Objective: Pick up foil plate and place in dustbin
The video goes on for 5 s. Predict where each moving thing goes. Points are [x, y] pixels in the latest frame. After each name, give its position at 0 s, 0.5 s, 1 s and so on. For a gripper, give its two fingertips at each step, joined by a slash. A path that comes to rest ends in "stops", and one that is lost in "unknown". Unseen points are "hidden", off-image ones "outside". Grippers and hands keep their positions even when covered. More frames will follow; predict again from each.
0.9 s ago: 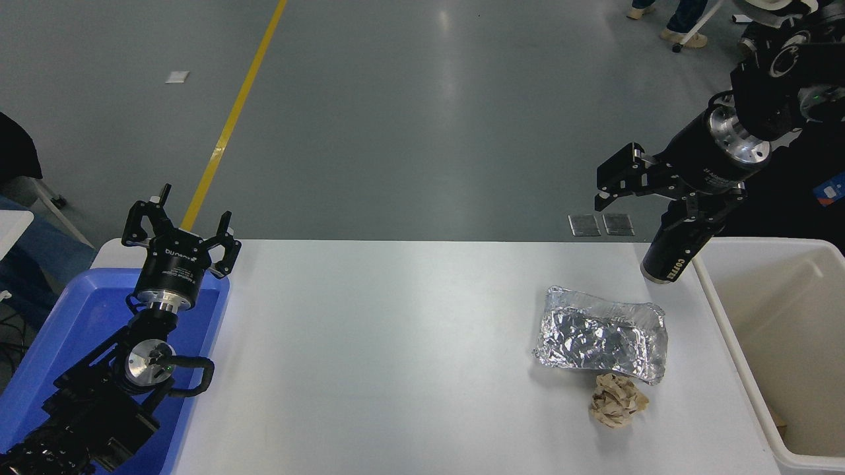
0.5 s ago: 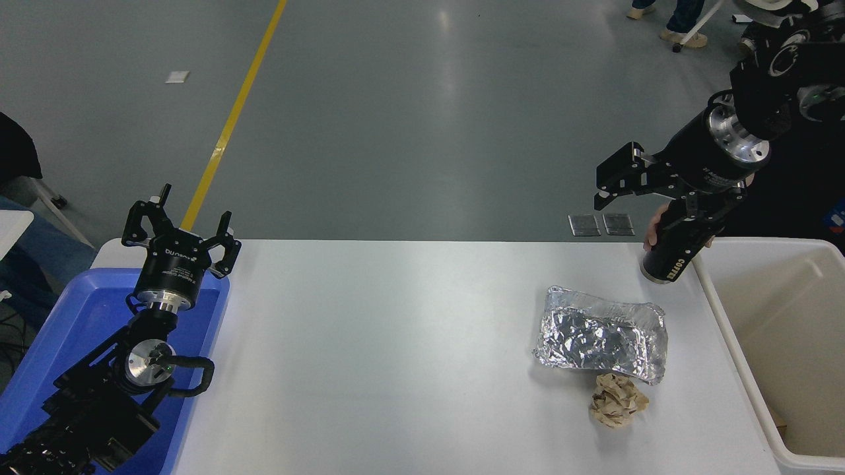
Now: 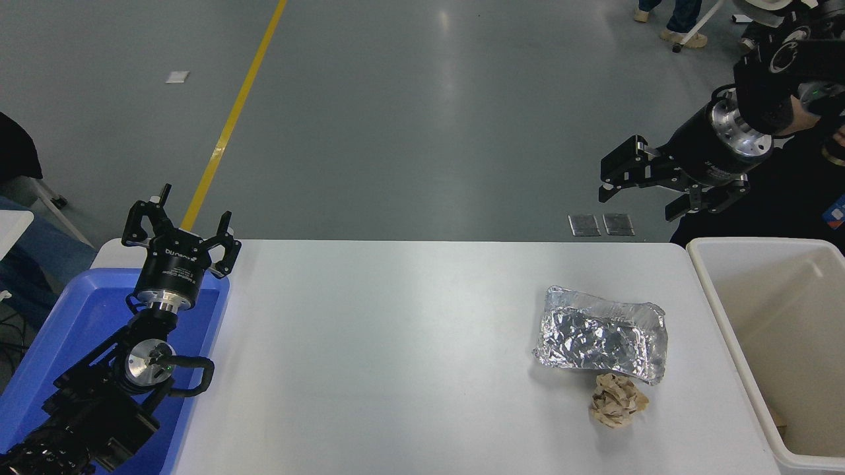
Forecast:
silver foil plate: [602, 335] [602, 335] [602, 335] [602, 335] [602, 335] [602, 335] [602, 335] [602, 335] [609, 330] [610, 321] [607, 279]
robot's right gripper: [607, 195]/[668, 213] [615, 191]/[677, 210] [651, 190]/[718, 208] [649, 266]/[712, 287] [650, 316]/[708, 339] [658, 328]/[712, 352] [653, 333]/[704, 357] [662, 346]/[681, 355] [669, 347]/[669, 348] [670, 335]/[670, 335] [668, 284]/[668, 284]

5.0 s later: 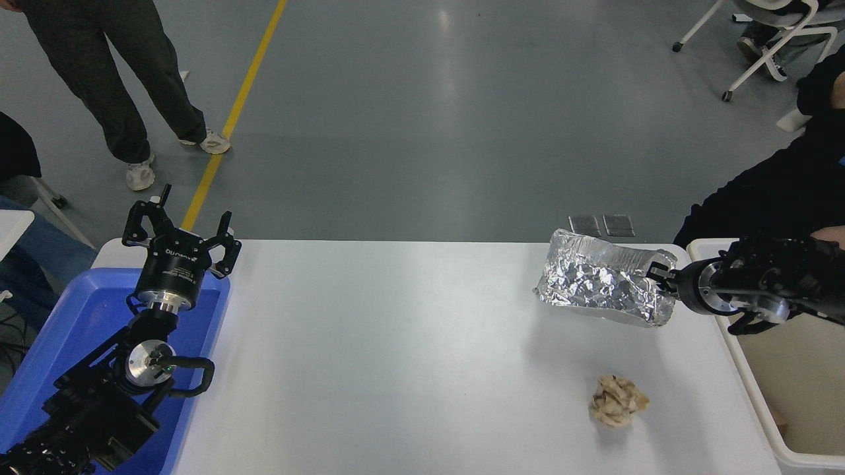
silver foil plate: [607, 278] [627, 194] [639, 157] [679, 155] [758, 175] [821, 234] [838, 292] [817, 354] hidden hidden hidden
robot's right gripper: [668, 282]/[668, 282] [692, 194]/[692, 194] [707, 169]/[707, 169] [737, 173]/[737, 173] outside outside outside outside outside [764, 155]/[801, 199] [648, 178]/[701, 211]

